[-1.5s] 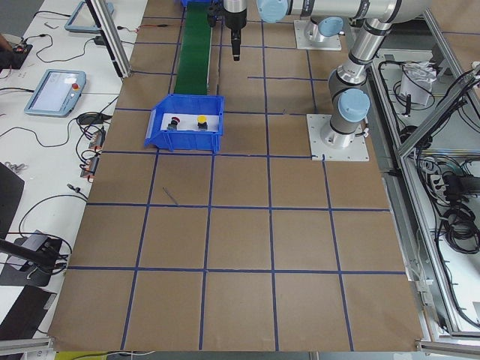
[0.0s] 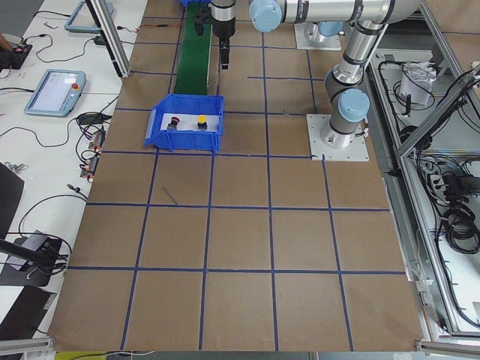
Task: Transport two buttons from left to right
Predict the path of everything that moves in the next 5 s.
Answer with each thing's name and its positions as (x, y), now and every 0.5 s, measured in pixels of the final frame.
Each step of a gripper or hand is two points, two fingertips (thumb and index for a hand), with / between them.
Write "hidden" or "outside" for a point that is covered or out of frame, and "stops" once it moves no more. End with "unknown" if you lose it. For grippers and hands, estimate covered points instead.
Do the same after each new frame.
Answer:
yellow push button: (202, 122) (202, 122) (202, 122) (202, 122) (202, 122) (202, 121) (201, 102) (200, 83) (195, 72) (194, 73) (194, 76)
human hand: (7, 49)/(13, 51) (9, 46)/(14, 49) (11, 43)/(16, 48) stops
robot's left gripper: (224, 71)/(223, 54) (203, 102)/(204, 86) (202, 118)/(204, 102) (202, 126)/(203, 110) (201, 128)/(202, 114) (202, 127)/(202, 116) (200, 118)/(201, 111) (199, 87)/(200, 80) (195, 71)/(195, 65) (194, 77)/(195, 71) (193, 79)/(194, 70)

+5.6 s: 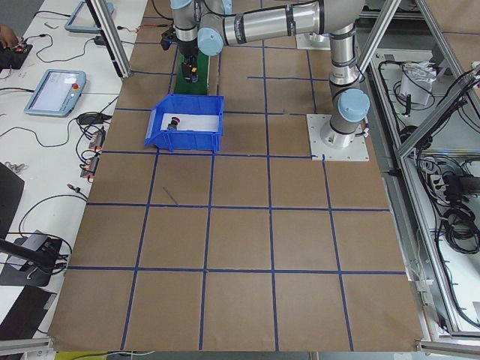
yellow push button: (193, 74) (193, 72) hidden hidden hidden (194, 63) (194, 61) (194, 60) hidden hidden hidden
red push button: (173, 124) (173, 124) (173, 124) (173, 124) (173, 124) (173, 123) (171, 123) (173, 115) (179, 100) (185, 85) (189, 76)
robot's left gripper: (190, 84)/(195, 70) (182, 103)/(194, 89) (173, 113)/(192, 105) (169, 118)/(189, 116) (165, 121)/(184, 123) (163, 124)/(181, 127) (166, 126)/(179, 128) (168, 113)/(177, 114) (178, 84)/(187, 85) (185, 79)/(194, 78) (184, 81)/(193, 81)

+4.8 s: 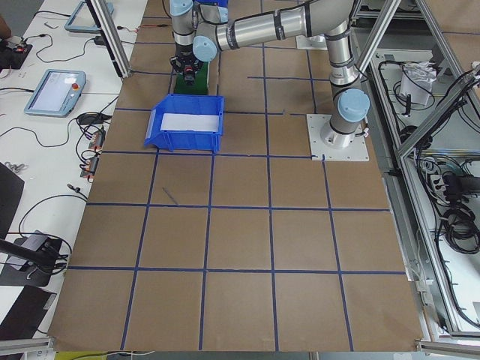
robot's left gripper: (185, 79)/(193, 78) (185, 82)/(193, 80) (186, 80)/(191, 76) (193, 84)/(195, 79) (193, 84)/(194, 79) (194, 84)/(193, 79) (193, 82)/(192, 71) (205, 62)/(206, 49) (224, 61)/(226, 46) stops
robot's right gripper: outside outside outside outside outside outside outside (204, 3)/outside (201, 8)/outside (200, 10)/(202, 2) (198, 12)/(201, 5)

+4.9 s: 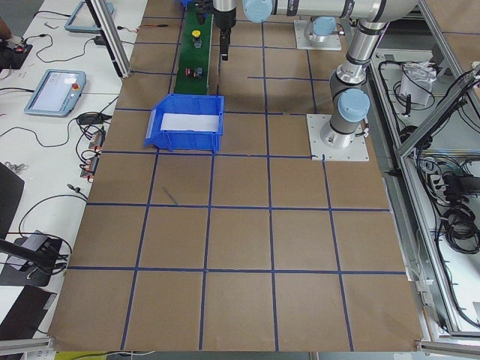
yellow push button: (197, 38) (197, 37) (197, 35) (197, 34) (197, 32) (197, 31) (198, 29) (198, 28) (198, 27) stops
red push button: (193, 72) (194, 70) (194, 68) (194, 67) (195, 65) (195, 63) (195, 61) (195, 60) (195, 58) stops
robot's right gripper: (198, 11)/(201, 4) (197, 16)/(201, 9) (197, 18)/(200, 11) (197, 19)/(201, 13) (197, 18)/(200, 12) (196, 18)/(200, 12) (196, 18)/(200, 12) (196, 18)/(200, 13) (197, 20)/(201, 14) stops

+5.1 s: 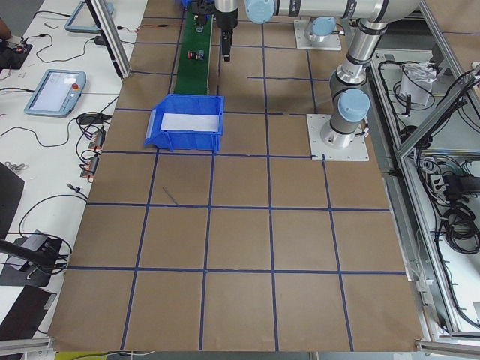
red push button: (196, 55) (196, 53) (196, 52) (197, 50) (197, 49) (197, 47) (197, 45) (197, 44) (197, 43) stops
robot's right gripper: (198, 23)/(202, 17) (198, 24)/(201, 18) (199, 24)/(201, 20) (198, 17)/(199, 14) outside outside outside outside outside outside outside

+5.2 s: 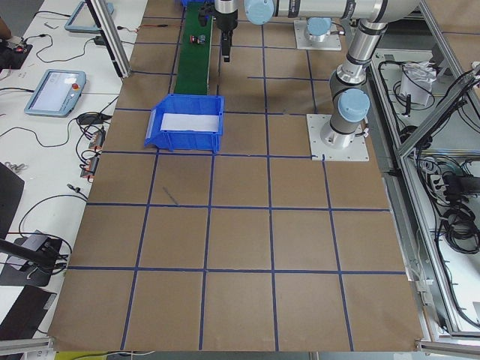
red push button: (197, 39) (198, 37) (198, 36) (198, 35) (198, 34) (198, 32) (198, 31) (199, 30) stops
robot's right gripper: outside (195, 10)/(196, 3) (197, 15)/(198, 7) (195, 17)/(196, 10) (195, 18)/(196, 11) (195, 18)/(196, 11) stops

